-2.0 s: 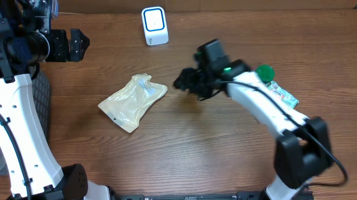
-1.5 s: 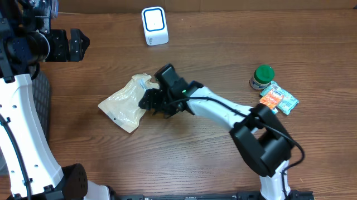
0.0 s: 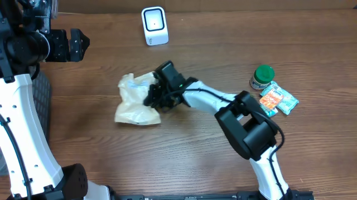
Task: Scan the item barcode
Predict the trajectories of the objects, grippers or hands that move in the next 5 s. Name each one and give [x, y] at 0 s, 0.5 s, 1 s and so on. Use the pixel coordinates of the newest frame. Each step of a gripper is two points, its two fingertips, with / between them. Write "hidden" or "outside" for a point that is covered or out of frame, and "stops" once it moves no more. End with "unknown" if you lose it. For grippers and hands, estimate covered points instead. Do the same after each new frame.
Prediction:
beige and brown snack pouch: [138, 100] [194, 109] [199, 100] [199, 102] [201, 108] [201, 108] [201, 108] [192, 107] [187, 105] [189, 97] [190, 100]
robot's right gripper: [149, 103]/[149, 103] [198, 99]/[198, 99] [219, 96]/[219, 96] [169, 125]/[184, 111] [188, 95]/[205, 87] [219, 89]/[232, 86] [206, 103]/[216, 99] [191, 112]/[193, 111] [190, 103]/[190, 103] [187, 90]/[187, 90] [193, 100]/[193, 100]

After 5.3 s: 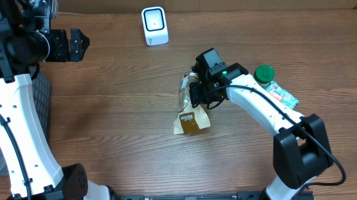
beige and brown snack pouch: [191, 104] [186, 106] [185, 107] [184, 107] [184, 106] [183, 106] [182, 106] [182, 106] stops
robot's left gripper: [45, 42]/[83, 42] [45, 42]/[83, 42] [45, 42]/[83, 42] [53, 43]/[89, 41] [135, 69]/[135, 69] [169, 95]/[169, 95] [174, 103]/[174, 103] [172, 105]/[173, 105] stops
robot's right gripper: [192, 100]/[192, 100] [193, 105]/[193, 105] [193, 108]/[193, 108] [193, 108]/[193, 108] [192, 108]/[192, 108] [192, 107]/[192, 107] [191, 107]/[191, 107] [195, 99]/[210, 101] [195, 106]/[207, 110] [179, 104]/[189, 110] [179, 105]/[182, 107]

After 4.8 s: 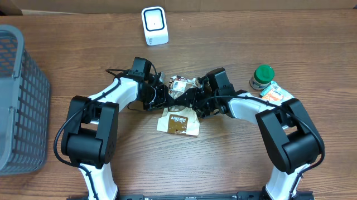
beige and brown snack pouch: [180, 106] [178, 104] [175, 105] [172, 107] [170, 108] [171, 105] [170, 94] [171, 82] [179, 71] [189, 65] [190, 67]
robot's left gripper: [172, 105]/[172, 105] [171, 104]/[171, 104] [161, 94]/[161, 94] [109, 69]/[114, 67] [82, 79]/[105, 70] [80, 80]/[106, 69] [79, 80]/[106, 70] [79, 80]/[106, 70] [79, 80]/[106, 70] [77, 79]/[104, 70] [45, 81]/[77, 75]
robot's right gripper: [176, 102]/[184, 108] [180, 106]/[180, 106] [177, 106]/[177, 106] [170, 107]/[170, 107] [170, 110]/[170, 110] [172, 109]/[172, 109] [168, 95]/[168, 95] [167, 88]/[167, 88] [185, 71]/[185, 71] [189, 70]/[189, 70] [190, 72]/[190, 72]

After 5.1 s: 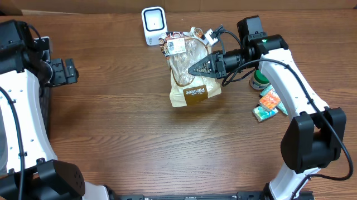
beige and brown snack pouch: [190, 68] [196, 57] [195, 4] [178, 18] [176, 23] [174, 28] [173, 27] [176, 37] [216, 64] [248, 85] [269, 97]
robot's right gripper: [190, 72]/[190, 72] [193, 60]/[193, 60] [192, 16]/[192, 16] [183, 18]/[183, 18] [178, 26]/[178, 26] [178, 31]/[178, 31] [176, 29]/[176, 29] [173, 32]/[174, 32] [195, 56]/[195, 56] [258, 77]/[258, 77] [293, 95]/[293, 95]

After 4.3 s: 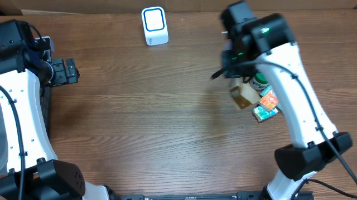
beige and brown snack pouch: [240, 81] [261, 92] [282, 104] [295, 112] [301, 117] stops
robot's right gripper: [240, 76]/[240, 76] [280, 86]/[280, 86] [294, 100]/[297, 101] [279, 92]/[290, 96] [268, 79]/[279, 83] [278, 98]/[312, 107] [281, 114]/[317, 122] [259, 97]/[292, 94] [247, 114]/[277, 108] [246, 117]/[274, 110] [245, 117]/[273, 112]

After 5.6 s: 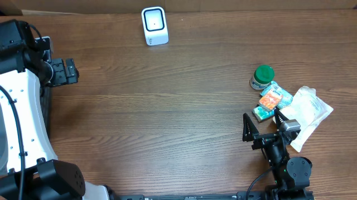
robot's left gripper: [41, 82]/[74, 76] [45, 80]/[78, 74] [60, 68]/[99, 69] [47, 81]/[92, 83] [59, 83]/[102, 87] [89, 104]/[124, 109] [99, 113]/[129, 118] stops

